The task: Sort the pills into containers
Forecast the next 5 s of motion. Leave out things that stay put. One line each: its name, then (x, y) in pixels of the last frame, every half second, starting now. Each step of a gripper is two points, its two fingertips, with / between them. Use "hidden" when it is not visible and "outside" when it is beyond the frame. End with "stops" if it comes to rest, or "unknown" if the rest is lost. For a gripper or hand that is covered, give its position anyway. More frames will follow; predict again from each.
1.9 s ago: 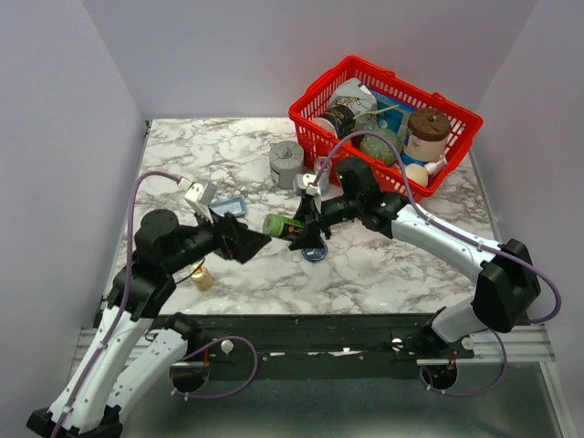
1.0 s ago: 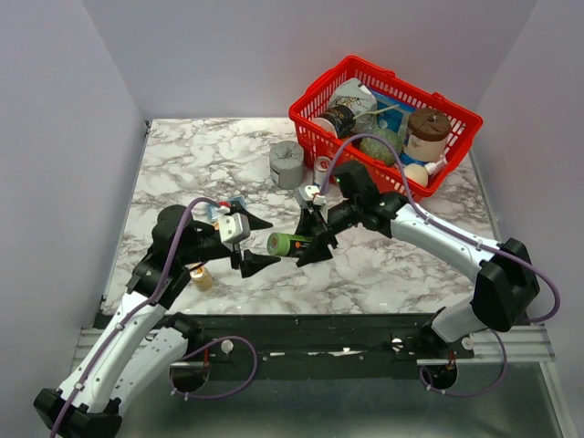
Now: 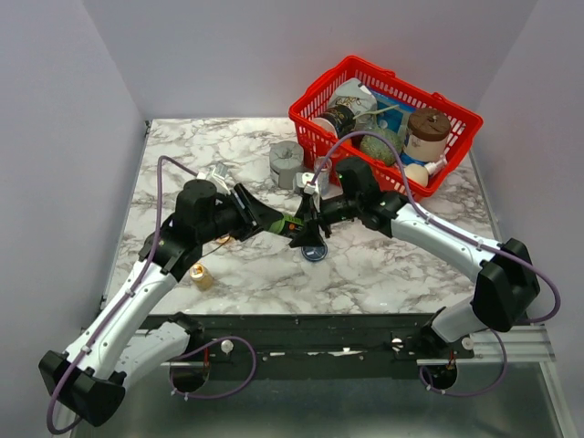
green pill bottle with dark label: (292, 227) (290, 225) (291, 231) (294, 242) (295, 242) (295, 237) (294, 231) (294, 224) (306, 204) (312, 195) (319, 195)
green bottle cap: (276, 224) (274, 220) (274, 225) (277, 237) (278, 237) (277, 231) (278, 226) (267, 223) (255, 245) (252, 259) (247, 259)
robot's left gripper: (272, 222)/(281, 214) (269, 223)/(285, 215) (251, 230)/(269, 258) (271, 221)/(276, 256) (283, 226)/(285, 252) (279, 225)/(287, 238) (274, 224)/(284, 215) (266, 217)/(276, 209) (252, 242)/(264, 235) (242, 259)/(260, 255) (248, 242)/(275, 241)
robot's right gripper: (289, 244)/(289, 226) (287, 240)/(287, 222) (290, 252)/(286, 234) (295, 262)/(288, 244) (296, 262)/(289, 245) (294, 256)/(290, 239) (292, 247)/(292, 229) (290, 243)/(290, 226) (306, 221)/(309, 204) (309, 216)/(312, 199) (314, 216)/(316, 199)

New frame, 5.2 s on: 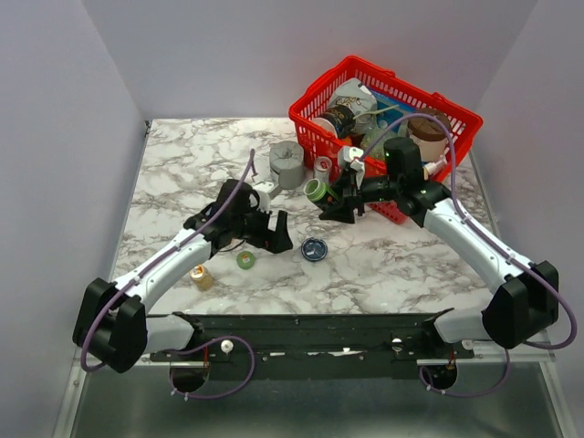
green pill bottle with dark label: (323, 195) (331, 195) (339, 193) (339, 192) (339, 192) (339, 192) (339, 192) (337, 193) (333, 195) stops
round dark blue pill container: (314, 250) (314, 250) (314, 250) (314, 249) (289, 236) (284, 231) stops
robot's left gripper: (270, 235)/(292, 245) (299, 219)/(306, 243) (316, 222)/(318, 239) (313, 231)/(313, 231) (276, 221)/(276, 221) (267, 217)/(267, 217) (255, 211)/(275, 217) (277, 192)/(298, 207) (311, 180)/(328, 192) (320, 186)/(341, 197) (323, 194)/(336, 200)
robot's right gripper: (320, 215)/(321, 197) (327, 215)/(327, 196) (333, 212)/(332, 193) (335, 211)/(334, 192) (335, 211)/(334, 192) (335, 212)/(334, 193) (335, 212)/(334, 193) (334, 212)/(333, 194) (328, 217)/(327, 199) stops

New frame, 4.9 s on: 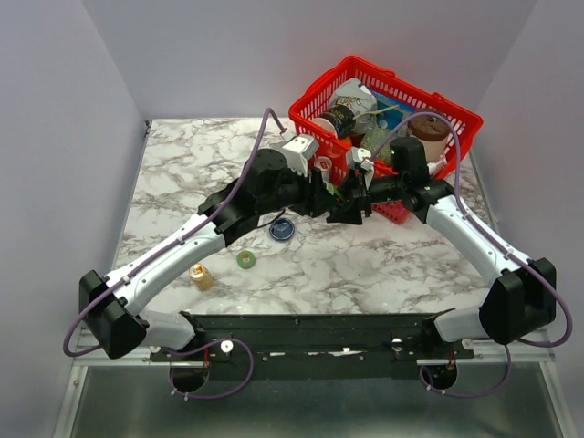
green pill bottle with dark label: (334, 196) (331, 197) (327, 197) (325, 196) (325, 195) (338, 175) (370, 125) (381, 108) (349, 161) (318, 214) (306, 219)
robot's left gripper: (324, 194)/(336, 200) (314, 198)/(328, 202) (312, 194)/(326, 197) (312, 193)/(325, 195) (312, 192)/(325, 194) (303, 189)/(323, 192) (203, 167)/(234, 176) (196, 179)/(229, 186) (204, 190)/(238, 200) (200, 207)/(235, 218) (200, 211)/(235, 221)
robot's right gripper: (327, 219)/(325, 201) (325, 221)/(324, 198) (322, 214)/(321, 198) (321, 214)/(321, 197) (318, 213)/(319, 197) (318, 212)/(319, 196) (371, 103)/(371, 85) (403, 126)/(409, 91) (343, 187)/(343, 163) (317, 238)/(320, 220) (312, 232)/(316, 217)

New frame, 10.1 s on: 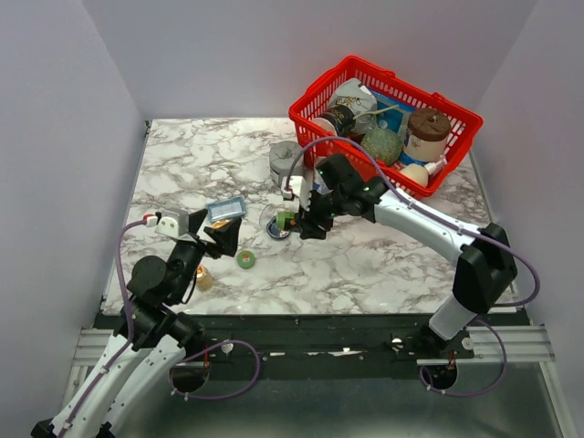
green pill bottle with dark label: (294, 221) (292, 216) (294, 215) (292, 214) (293, 212) (295, 213) (294, 213) (299, 212) (316, 201) stops
robot's left gripper: (208, 209)/(239, 216) (243, 200)/(255, 198) (267, 200)/(275, 192) (284, 210)/(294, 203) (284, 206)/(296, 203) (288, 206)/(304, 204) (289, 207)/(305, 206) (269, 197)/(294, 195) (244, 252)/(273, 249) (236, 257)/(265, 255) (233, 261)/(256, 257)
robot's right gripper: (302, 236)/(305, 218) (295, 233)/(294, 214) (293, 234)/(289, 214) (292, 231)/(288, 212) (291, 229)/(289, 211) (292, 233)/(292, 215) (288, 230)/(288, 215) (289, 234)/(288, 219) (308, 221)/(310, 207) stops

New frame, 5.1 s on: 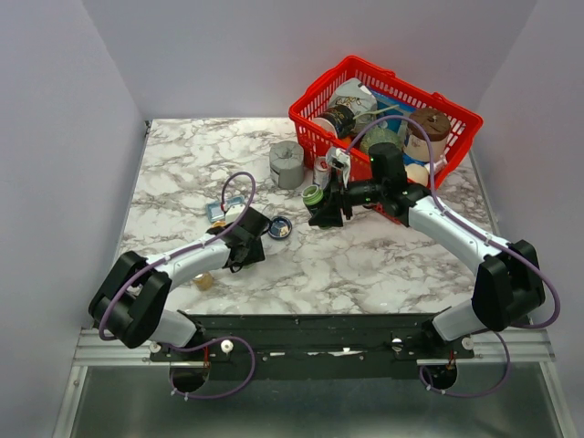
green pill bottle with dark label: (316, 201) (317, 205) (318, 214) (318, 219) (314, 221) (311, 224) (311, 225) (311, 227) (311, 230) stops
green bottle cap: hidden hidden (277, 225) (293, 218) (296, 219) (300, 220) (301, 221) (302, 223) stops
robot's left gripper: (234, 261)/(256, 256) (248, 253)/(262, 250) (274, 221)/(285, 219) (291, 216)/(300, 213) (292, 215)/(301, 212) (293, 215)/(303, 212) (292, 215)/(305, 214) (295, 218)/(307, 217) (295, 219)/(307, 219) (296, 223)/(306, 224) (291, 224)/(309, 227)
robot's right gripper: (310, 221)/(311, 207) (311, 225)/(311, 211) (314, 232)/(312, 217) (313, 239)/(310, 224) (307, 240)/(305, 224) (304, 241)/(303, 225) (305, 242)/(304, 226) (306, 245)/(305, 230) (305, 249)/(303, 235) (305, 254)/(302, 242) (301, 249)/(296, 236)

